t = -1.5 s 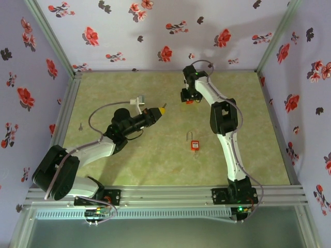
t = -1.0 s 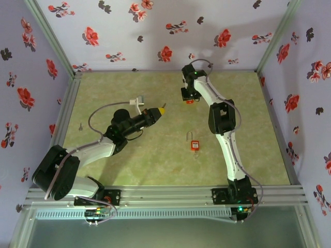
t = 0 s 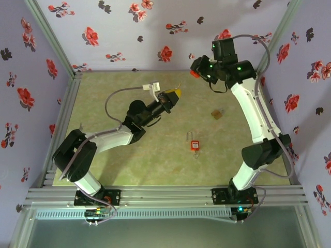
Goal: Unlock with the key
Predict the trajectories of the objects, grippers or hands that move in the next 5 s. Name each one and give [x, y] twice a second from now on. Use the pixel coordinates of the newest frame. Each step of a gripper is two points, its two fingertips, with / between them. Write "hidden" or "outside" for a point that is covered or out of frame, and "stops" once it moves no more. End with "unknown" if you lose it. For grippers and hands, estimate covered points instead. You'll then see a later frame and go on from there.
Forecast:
red padlock: [197, 71] [192, 75] [187, 79] [185, 82] [185, 82] [181, 83] [182, 83] [183, 83] [185, 84] [184, 85] [189, 83]
small metal key: [179, 87] [180, 88] [180, 90] [181, 90] [182, 91] [177, 92] [177, 92] [179, 90] [180, 90] [179, 91] [186, 88]
robot's left gripper: [180, 90]/[180, 90] [181, 93]/[182, 93] [182, 93]/[182, 93] [181, 93]/[182, 93] [183, 94]/[183, 94] [177, 94]/[178, 94] [177, 94]/[178, 94] [179, 92]/[179, 92] [180, 93]/[181, 93] [179, 94]/[179, 94] [188, 89]/[188, 89]
robot's right gripper: [193, 68]/[198, 72] [184, 76]/[188, 80] [181, 79]/[186, 83] [181, 80]/[186, 83] [182, 80]/[186, 84] [178, 81]/[182, 85] [178, 82]/[183, 86] [179, 80]/[184, 84] [181, 82]/[186, 86] [180, 84]/[184, 88] [187, 80]/[191, 85]

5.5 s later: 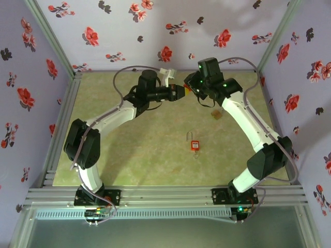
red padlock: [189, 84] [187, 96] [185, 104] [185, 107] [185, 108] [185, 109] [186, 109] hidden hidden hidden hidden
small metal key: [186, 89] [183, 101] [182, 111] [182, 114] [182, 115] [182, 116] [183, 116] hidden hidden hidden hidden
robot's left gripper: [189, 90]/[189, 90] [182, 98]/[186, 98] [178, 103]/[181, 103] [175, 113]/[180, 113] [181, 118]/[184, 118] [182, 118]/[185, 118] [184, 118]/[184, 117] [184, 117]/[184, 117] [184, 122]/[184, 122] [184, 123]/[184, 123] [179, 118]/[187, 129]
robot's right gripper: [186, 83]/[190, 88] [181, 91]/[186, 95] [180, 102]/[185, 106] [181, 105]/[186, 109] [182, 106]/[187, 110] [182, 108]/[187, 112] [182, 108]/[187, 112] [182, 107]/[187, 111] [183, 113]/[188, 117] stops

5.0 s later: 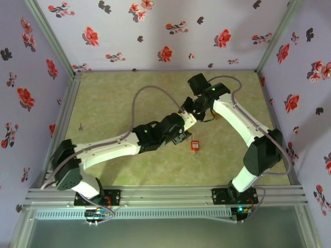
red padlock: hidden [186, 116] [178, 120] [174, 123] [175, 123] [171, 125] [169, 129] [174, 134] [170, 142] [167, 145] [170, 145]
small metal key: hidden [183, 123] [178, 128] [176, 131] [176, 132] [173, 133] [171, 137] [176, 142] [172, 149] [168, 152] [170, 152]
robot's left gripper: [180, 118]/[188, 129] [139, 112]/[153, 113] [157, 109]/[165, 103] [170, 114]/[175, 108] [177, 114]/[177, 113] [173, 113]/[173, 113] [167, 115]/[167, 115] [152, 111]/[157, 104] [135, 112]/[141, 104] [125, 109]/[135, 101] [122, 112]/[133, 105]
robot's right gripper: [182, 115]/[187, 119] [183, 114]/[189, 117] [174, 120]/[180, 121] [170, 123]/[176, 123] [170, 124]/[177, 124] [168, 125]/[174, 124] [165, 130]/[171, 129] [170, 135]/[176, 134] [166, 142]/[172, 142] [160, 147]/[166, 147] [168, 145]/[174, 145]

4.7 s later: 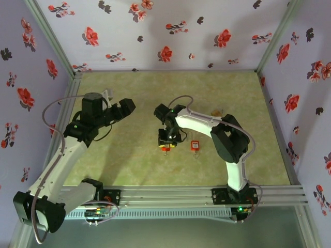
red padlock: [166, 146] [172, 144] [175, 145] stops
small metal key: [166, 153] [172, 151] [175, 151] stops
robot's left gripper: [124, 111]/[134, 104] [121, 112]/[134, 104] [121, 113]/[134, 105] [121, 112]/[134, 104] [120, 109]/[133, 101] [111, 103]/[125, 94] [85, 115]/[99, 100] [76, 135]/[87, 121] [75, 138]/[83, 132] [75, 133]/[83, 129] [76, 131]/[83, 128]
robot's right gripper: [163, 146]/[169, 146] [171, 144]/[177, 144] [173, 145]/[178, 145] [172, 145]/[180, 145] [171, 141]/[182, 141] [167, 121]/[186, 119] [177, 103]/[198, 101] [182, 104]/[201, 105] [177, 108]/[195, 109] [174, 109]/[191, 111] [172, 110]/[188, 113]

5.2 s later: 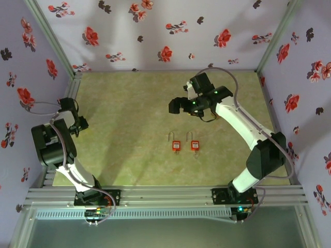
robot's left gripper: [76, 130]/[83, 127] [77, 130]/[82, 128] [81, 128]/[82, 127] [83, 126]/[83, 126] [93, 130]/[93, 130] [85, 134]/[92, 130] [86, 134]/[90, 128] [87, 134]/[90, 129] [88, 135]/[90, 131] [88, 135]/[90, 133] [89, 134]/[89, 134]

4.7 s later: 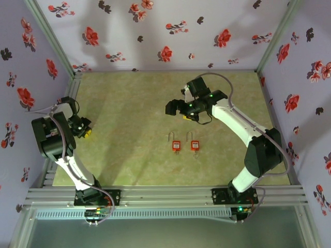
small metal key: [90, 130] [95, 131] [99, 132] [102, 133] [102, 132] [102, 132] [104, 134] [121, 135] [142, 136] [151, 137] [151, 137]
robot's left gripper: [88, 135]/[89, 134] [94, 134]/[94, 134] [103, 134]/[103, 134] [100, 139]/[103, 133] [100, 134]/[102, 128] [100, 134]/[103, 128] [101, 134]/[104, 131] [112, 133]/[112, 133] [143, 134]/[143, 134] [145, 133]/[150, 129] [148, 139]/[152, 133]
robot's right gripper: [167, 113]/[183, 117] [167, 112]/[182, 116] [164, 110]/[179, 115] [162, 113]/[176, 118] [163, 115]/[177, 120] [163, 115]/[177, 120] [163, 115]/[177, 120] [162, 113]/[177, 118] [163, 116]/[178, 120] [171, 123]/[187, 127] [172, 124]/[188, 129]

